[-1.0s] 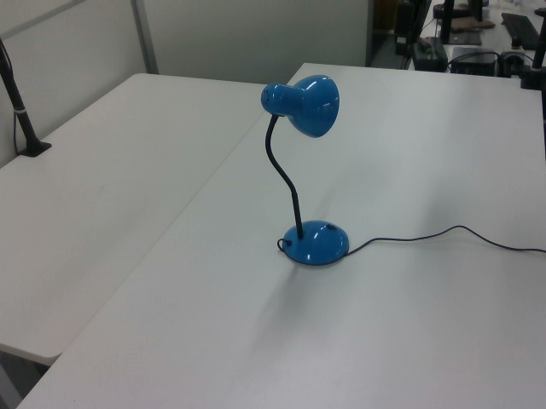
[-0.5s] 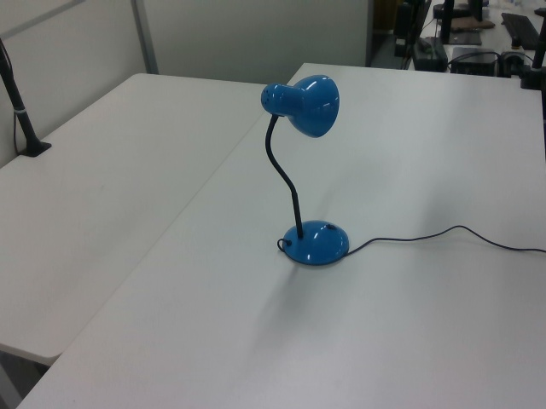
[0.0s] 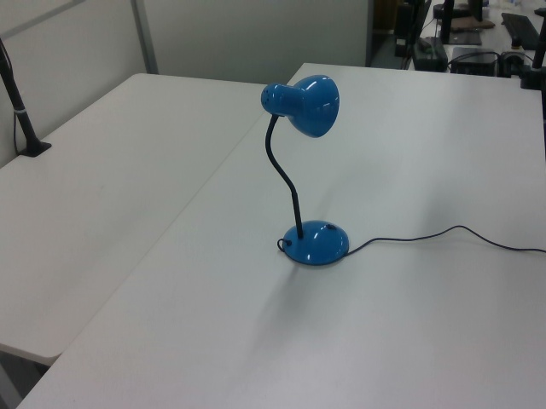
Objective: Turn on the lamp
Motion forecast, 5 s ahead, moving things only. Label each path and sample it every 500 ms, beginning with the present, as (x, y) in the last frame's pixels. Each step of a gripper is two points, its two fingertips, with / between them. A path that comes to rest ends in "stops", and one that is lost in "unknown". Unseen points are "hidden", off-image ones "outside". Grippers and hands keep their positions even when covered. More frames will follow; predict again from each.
gripper: (410, 44)/(401, 57) (415, 51)/(424, 63) (410, 91)/(416, 98) (384, 149)/(384, 149) (360, 193)/(360, 193) (340, 214)/(340, 214) (333, 219)/(333, 219) (333, 223)/(332, 223) (330, 226)/(330, 226) (326, 227)/(325, 227) (339, 223)/(339, 223)

